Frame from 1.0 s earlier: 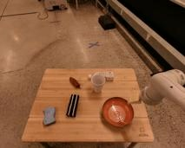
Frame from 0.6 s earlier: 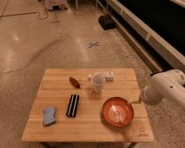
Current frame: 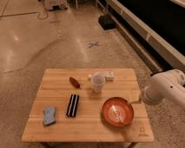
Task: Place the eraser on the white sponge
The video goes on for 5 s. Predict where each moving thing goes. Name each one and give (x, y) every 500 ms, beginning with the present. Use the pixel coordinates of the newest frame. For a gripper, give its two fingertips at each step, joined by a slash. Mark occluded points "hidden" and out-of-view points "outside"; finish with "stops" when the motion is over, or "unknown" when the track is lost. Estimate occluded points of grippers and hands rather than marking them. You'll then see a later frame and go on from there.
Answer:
robot's right gripper: (150, 107)/(128, 103) (150, 107)/(128, 103) (145, 105)/(124, 102) (140, 103)/(118, 101) (132, 99)/(111, 99) (114, 97)/(93, 100) (100, 96)/(81, 102) (93, 95)/(74, 103) (87, 95)/(70, 104) (84, 97)/(67, 107) (80, 100)/(67, 109)

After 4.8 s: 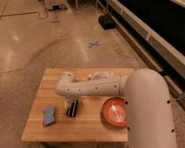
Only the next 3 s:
black eraser with white stripes: (73, 106) (73, 105) (72, 105) (71, 105) (63, 103) (56, 105) (57, 107)
robot's right gripper: (82, 98)/(66, 109) (76, 102)/(67, 108) (74, 103)/(67, 108) (71, 103)/(66, 107) (62, 103)/(60, 104) (59, 103)/(49, 110) (60, 103)/(46, 114)

